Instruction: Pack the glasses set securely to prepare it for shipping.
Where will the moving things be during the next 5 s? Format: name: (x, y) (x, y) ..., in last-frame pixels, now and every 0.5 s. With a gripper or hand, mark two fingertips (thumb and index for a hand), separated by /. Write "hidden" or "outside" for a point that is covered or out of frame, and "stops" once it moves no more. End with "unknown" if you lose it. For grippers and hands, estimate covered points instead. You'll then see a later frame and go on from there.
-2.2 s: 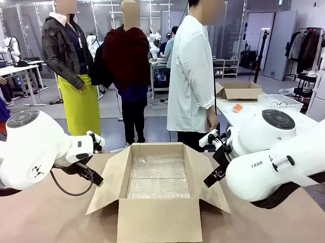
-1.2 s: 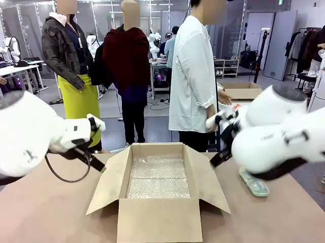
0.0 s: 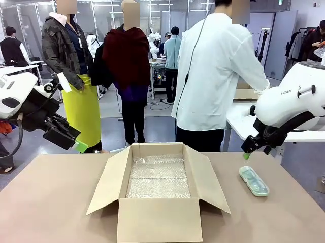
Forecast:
green glasses case: (254, 181) (254, 181) (254, 181) (254, 180) (252, 169) (235, 157) (197, 154) (165, 154) (159, 164) (161, 169) (161, 171)
hand on the left: outside outside (260, 67)/(262, 72) (242, 66)/(245, 71) (237, 69)/(241, 74) (238, 72)/(243, 78) outside outside (233, 71)/(238, 75) (229, 72)/(234, 78) (219, 74)/(224, 80)
robot's right gripper: (265, 155)/(245, 158) (264, 170)/(245, 172) (263, 182)/(244, 183) (258, 187)/(247, 187) (258, 175)/(245, 177) (244, 154)/(240, 161) (193, 145)/(193, 155) (164, 155)/(164, 163) (159, 166)/(159, 174) (161, 162)/(160, 172) (161, 162)/(160, 172)

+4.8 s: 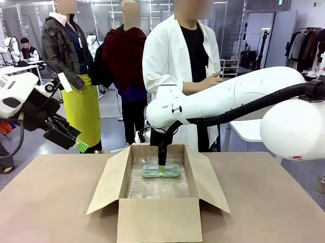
pink glasses case: hidden hidden hidden hidden hidden (192, 85) (192, 86) (196, 86) (198, 86) stops
hand on the left: (218, 74)/(223, 80) (220, 75)/(226, 81) (223, 77)/(228, 84) (219, 81)/(223, 87) (203, 86)/(207, 92) (196, 83)/(201, 89) (195, 84)/(200, 91) (199, 85)/(204, 92) (201, 85)/(205, 92) stops
hand on the right: (217, 75)/(214, 83) (219, 75)/(214, 84) outside outside outside (192, 80)/(188, 93) (192, 81)/(188, 95) (196, 81)/(191, 96) (198, 81)/(194, 96) stops
robot's right gripper: (160, 161)/(160, 171) (161, 162)/(160, 172) (161, 162)/(160, 172) (164, 152)/(163, 162) (190, 135)/(183, 142) (235, 144)/(221, 151) (268, 152)/(246, 156) stops

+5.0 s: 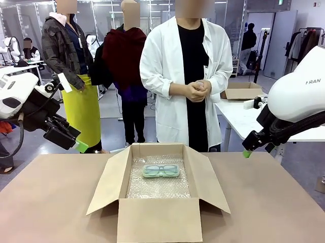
pink glasses case: (199, 87) (201, 88) (206, 90) (212, 95) (213, 95) (213, 96) (212, 96) (213, 96) (216, 97) (226, 97) (232, 100)
hand on the left: (202, 86)/(207, 93) (204, 87)/(208, 94) (207, 88)/(212, 97) (212, 90)/(213, 102) (212, 89)/(215, 103) (212, 89)/(215, 104) (212, 89)/(215, 104) (212, 89)/(215, 104) (216, 89)/(219, 105) (225, 89)/(229, 105) (231, 92)/(234, 107)
hand on the right: (199, 82)/(194, 96) (200, 83)/(196, 97) (205, 84)/(200, 99) (210, 87)/(207, 100) (212, 88)/(209, 101) (212, 88)/(209, 102) (212, 88)/(209, 102) (213, 88)/(209, 102) (216, 88)/(213, 103) (226, 88)/(223, 103) (230, 90)/(231, 104)

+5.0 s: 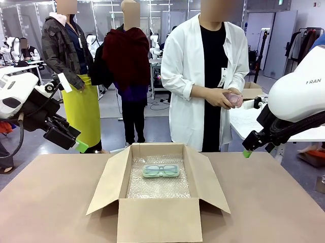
pink glasses case: (232, 100) (231, 115) (242, 157) (249, 176) (252, 183) stops
hand on the left: (231, 92)/(234, 107) (227, 107)/(235, 124) (238, 153)/(246, 166) (247, 170)/(252, 184) (250, 156)/(254, 169) (231, 135)/(231, 146) (213, 131)/(211, 138) (220, 123)/(217, 131) (220, 121)/(217, 130) outside outside
hand on the right: (230, 90)/(231, 104) (235, 102)/(240, 110) (231, 105)/(231, 112) (227, 105)/(225, 112) (224, 105)/(223, 111) (225, 104)/(224, 109) (225, 105)/(226, 110) (224, 113)/(231, 115) (224, 117)/(234, 118) outside outside
robot's right gripper: (267, 152)/(245, 156) (267, 152)/(245, 156) (267, 152)/(245, 156) (267, 152)/(245, 156) (267, 152)/(245, 156) (267, 152)/(246, 155) (267, 137)/(247, 141) (263, 138)/(250, 145) (262, 148)/(267, 161) (261, 151)/(268, 164) (256, 159)/(265, 173)

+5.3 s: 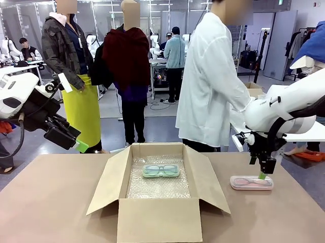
pink glasses case: (252, 183) (251, 182) (250, 182) (244, 171) (237, 158) (230, 144) (197, 148) (173, 156) (163, 168) (163, 177) (164, 183)
hand on the left: outside (259, 105)/(261, 111) (259, 111)/(260, 116) (249, 106)/(251, 112) (238, 99)/(240, 104) (227, 92)/(230, 97) (240, 100)/(240, 105) (249, 106)/(247, 111) (252, 110)/(248, 114) outside (256, 59)/(259, 62)
robot's right gripper: (252, 166)/(261, 180) (248, 175)/(256, 188) (246, 178)/(253, 191) (246, 180)/(250, 187) (246, 162)/(251, 171) (229, 145)/(232, 153) (193, 147)/(194, 155) (170, 156)/(170, 164) (163, 170)/(164, 178) (162, 179)/(163, 187) (164, 178)/(164, 189)

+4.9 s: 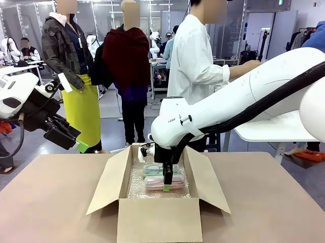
hand on the left: (259, 62)/(263, 65) (243, 47)/(246, 50) outside outside outside outside (240, 97)/(241, 102) (242, 99)/(241, 104) (242, 100)/(240, 106) (240, 100)/(239, 106) (239, 99)/(237, 106)
robot's left gripper: (86, 149)/(80, 135) (86, 149)/(80, 135) (86, 149)/(80, 135) (86, 149)/(80, 135) (86, 149)/(80, 135) (86, 149)/(80, 135) (86, 149)/(80, 135) (86, 149)/(80, 135) (86, 149)/(80, 135) (68, 137)/(58, 130) (64, 153)/(55, 156)
robot's right gripper: (164, 178)/(165, 190) (163, 174)/(164, 187) (163, 174)/(164, 187) (163, 174)/(164, 187) (163, 173)/(164, 186) (178, 143)/(176, 156) (211, 143)/(203, 155) (240, 151)/(226, 160) (247, 153)/(232, 160) stops

